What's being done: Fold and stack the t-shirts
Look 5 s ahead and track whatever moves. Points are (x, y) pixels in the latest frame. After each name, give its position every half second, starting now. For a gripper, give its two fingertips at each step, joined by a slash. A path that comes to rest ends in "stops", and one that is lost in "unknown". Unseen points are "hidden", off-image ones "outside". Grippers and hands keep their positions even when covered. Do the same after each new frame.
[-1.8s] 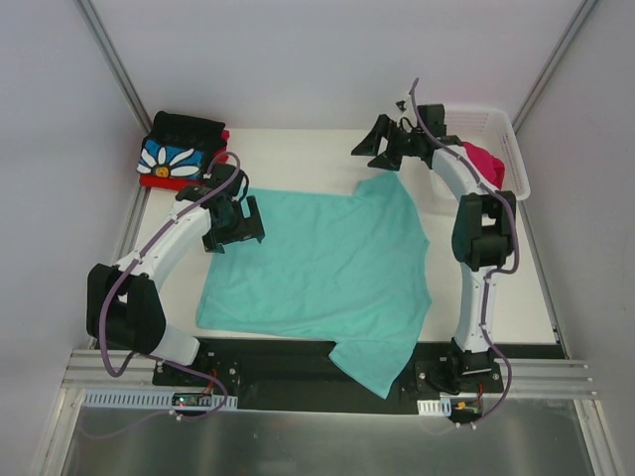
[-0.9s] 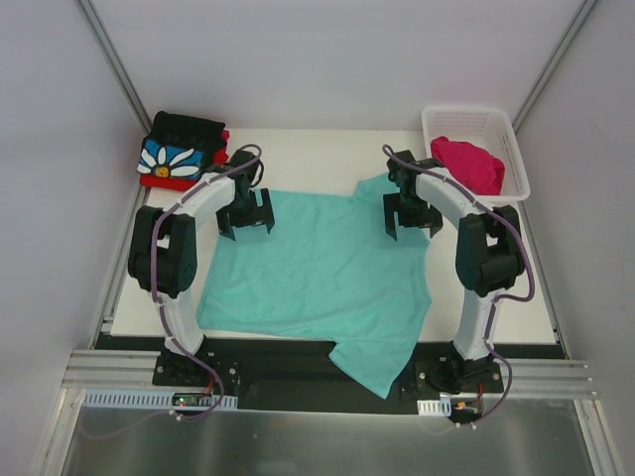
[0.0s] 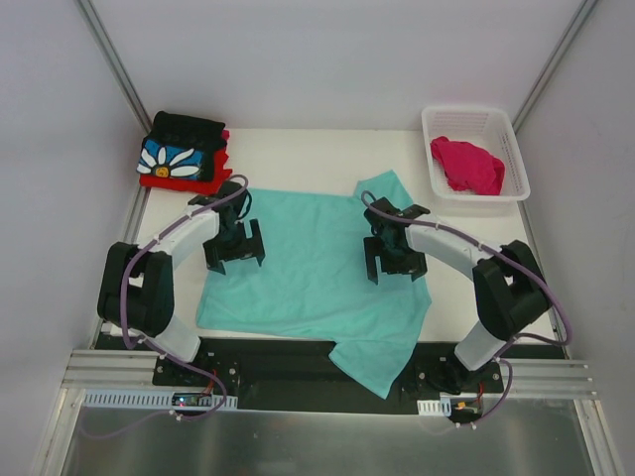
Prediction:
teal t-shirt: (323, 271) (323, 271) (323, 271) (324, 260) (326, 241) stops
robot's left gripper: (225, 271)/(259, 264) (230, 282)/(263, 274) (231, 285)/(264, 278) (234, 279)/(267, 272) (238, 244)/(269, 236) (235, 229)/(266, 220) (226, 257)/(258, 246) (230, 247)/(257, 230) stops
robot's right gripper: (378, 281)/(411, 278) (369, 286)/(401, 285) (364, 290)/(397, 288) (364, 273)/(396, 273) (383, 243)/(414, 245) (376, 229)/(407, 229) (368, 292)/(400, 282) (365, 340)/(389, 318) (375, 362)/(397, 343) (364, 371)/(380, 357) (373, 363)/(387, 352)

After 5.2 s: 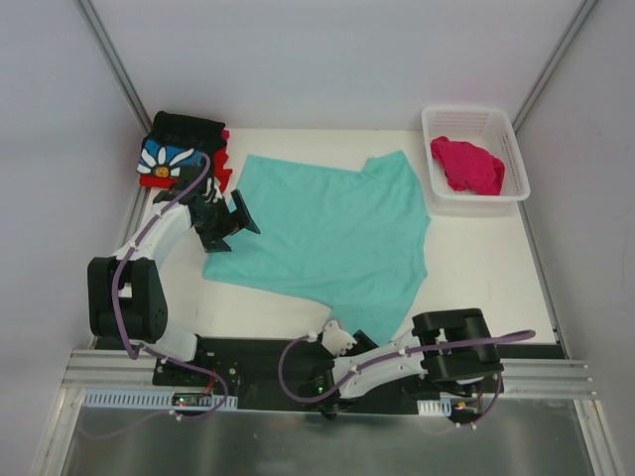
robot's left gripper: (231, 247)/(259, 231) (232, 248)/(259, 231) (232, 248)/(259, 231) (235, 250)/(263, 234) (228, 266)/(258, 251) (219, 262)/(246, 242) (212, 273)/(237, 250) (198, 276)/(222, 255) (200, 285)/(221, 267) (197, 283)/(212, 268) (201, 280)/(211, 270)
robot's right gripper: (374, 361)/(386, 351) (373, 359)/(384, 349) (372, 355)/(373, 354) (368, 346)/(368, 346) (377, 323)/(377, 323) (387, 319)/(387, 319) (390, 318)/(390, 318) stops

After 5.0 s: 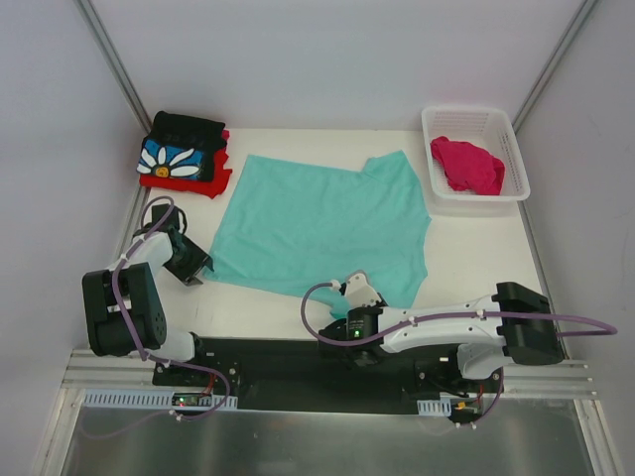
teal t-shirt: (325, 234) (325, 234) (326, 233) (325, 229) (323, 237) (321, 246) (320, 249) (322, 242) stops
robot's left gripper: (201, 280)/(211, 270) (205, 275)/(208, 273) (210, 271)/(210, 270) (203, 247)/(203, 246) (204, 256)/(205, 256) (202, 265)/(203, 264) (202, 271)/(202, 270) (204, 267)/(204, 266) (205, 263)/(206, 262) (205, 254)/(206, 254) (207, 252)/(207, 252)
robot's right gripper: (392, 317)/(392, 317) (392, 317)/(392, 317) (399, 317)/(399, 317) (404, 301)/(404, 301) (401, 303)/(401, 303) (391, 317)/(391, 317) (401, 312)/(401, 312) (420, 296)/(420, 296) (435, 288)/(435, 288) (438, 280)/(438, 280) (418, 269)/(418, 269)

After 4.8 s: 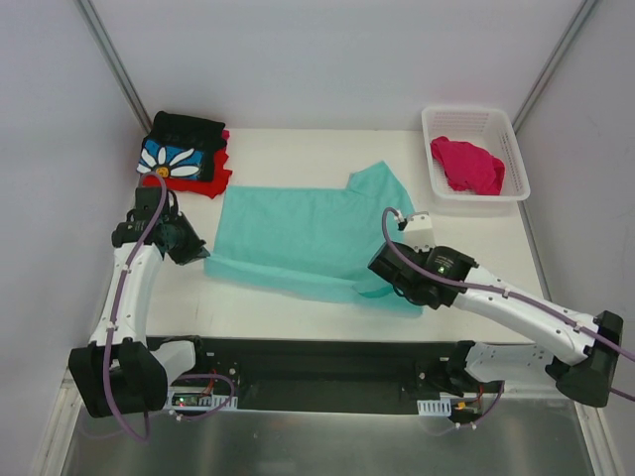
robot's left gripper: (206, 253)/(207, 253) (207, 252)/(208, 252) (210, 253)/(211, 253) (214, 254)/(214, 253) (216, 245)/(217, 244) (220, 242)/(221, 242) (220, 243)/(221, 243) (209, 239)/(224, 229) (217, 245)/(246, 228) (232, 255)/(261, 240) (231, 256)/(261, 241)
robot's right gripper: (423, 273)/(423, 273) (420, 261)/(420, 261) (420, 252)/(420, 252) (418, 248)/(418, 248) (420, 246)/(420, 246) (411, 242)/(411, 242) (410, 239)/(411, 239) (414, 235)/(415, 235) (395, 246)/(398, 246) (375, 259)/(380, 259) (375, 261)/(380, 261)

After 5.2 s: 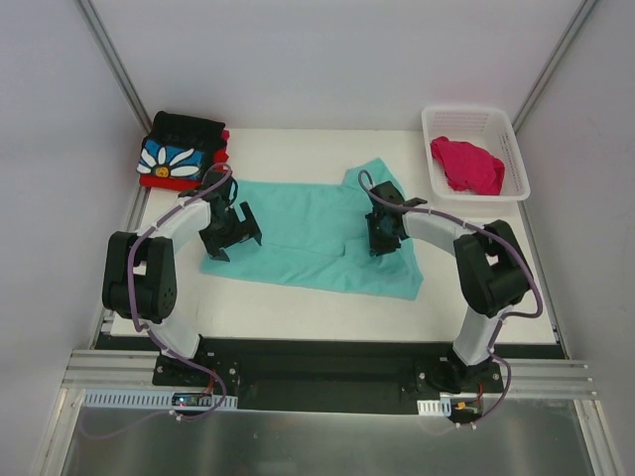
robot's left gripper: (230, 258)/(260, 243) (229, 260)/(259, 246) (229, 261)/(259, 247) (229, 261)/(259, 246) (229, 260)/(259, 246) (226, 266)/(256, 252) (222, 268)/(253, 255) (219, 273)/(250, 260) (218, 275)/(248, 261) (222, 281)/(252, 265) (222, 283)/(252, 267)
robot's right gripper: (372, 253)/(376, 253) (364, 236)/(369, 236) (352, 238)/(357, 238) (348, 248)/(351, 247) (348, 244)/(352, 243) (374, 270)/(381, 270) (380, 278)/(387, 278) (389, 282)/(396, 282) (395, 281)/(401, 282) (398, 278)/(404, 279) (398, 284)/(404, 284)

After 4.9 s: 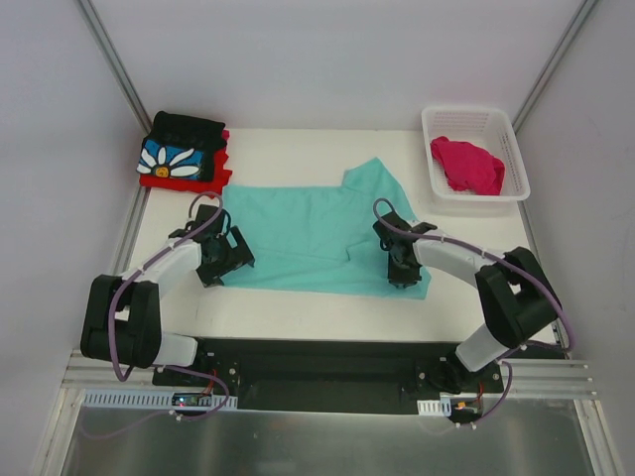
teal t-shirt: (321, 236) (325, 249) (329, 260) (325, 264) (324, 267) stops
robot's left gripper: (222, 283)/(252, 267) (226, 294)/(257, 279) (224, 305)/(256, 290) (221, 313)/(253, 298) (214, 315)/(248, 299) (233, 249)/(266, 236) (245, 230)/(276, 217) (245, 221)/(277, 210) (248, 219)/(279, 209) stops
robot's right gripper: (398, 284)/(404, 285) (400, 311)/(405, 311) (413, 321)/(419, 321) (417, 323)/(423, 324) (419, 318)/(427, 319) (405, 250)/(414, 250) (377, 221)/(395, 225) (372, 184)/(387, 185) (377, 184)/(392, 182) (377, 181)/(396, 176) (373, 184)/(390, 174)

